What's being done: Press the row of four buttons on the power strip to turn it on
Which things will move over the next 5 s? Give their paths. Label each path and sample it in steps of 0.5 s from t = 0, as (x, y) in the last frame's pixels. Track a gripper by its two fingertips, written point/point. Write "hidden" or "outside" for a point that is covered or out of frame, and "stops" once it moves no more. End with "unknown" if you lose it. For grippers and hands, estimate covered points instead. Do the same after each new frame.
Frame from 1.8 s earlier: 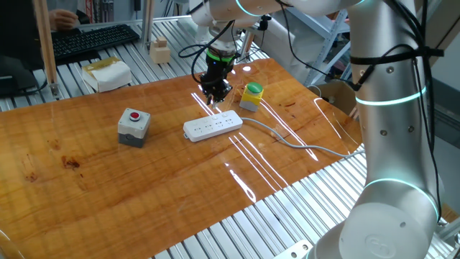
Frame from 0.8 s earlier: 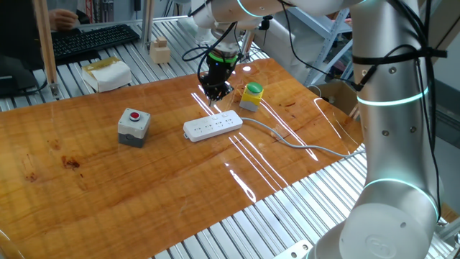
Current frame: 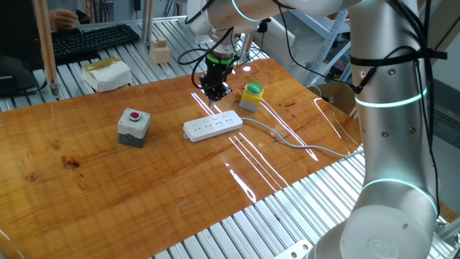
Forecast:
gripper: (211, 105)/(211, 105) (211, 105)/(211, 105) (211, 106)/(211, 106) (211, 105)/(211, 105) (211, 106)/(211, 106) (213, 103)/(216, 104) (219, 98)/(227, 102) (230, 100)/(234, 102) (232, 102)/(238, 105) (233, 105)/(241, 110) (233, 109)/(241, 116)

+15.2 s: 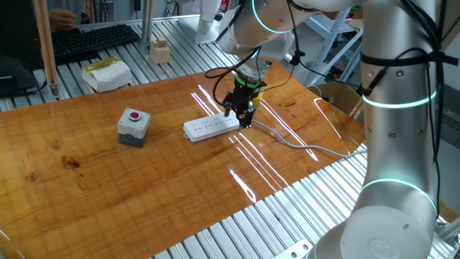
gripper: (227, 117)/(239, 131) (226, 117)/(239, 131) (226, 117)/(239, 131) (224, 117)/(236, 131) (224, 117)/(237, 130) (223, 110)/(240, 126) (222, 111)/(238, 127) (219, 113)/(234, 130) (217, 114)/(233, 131) stops

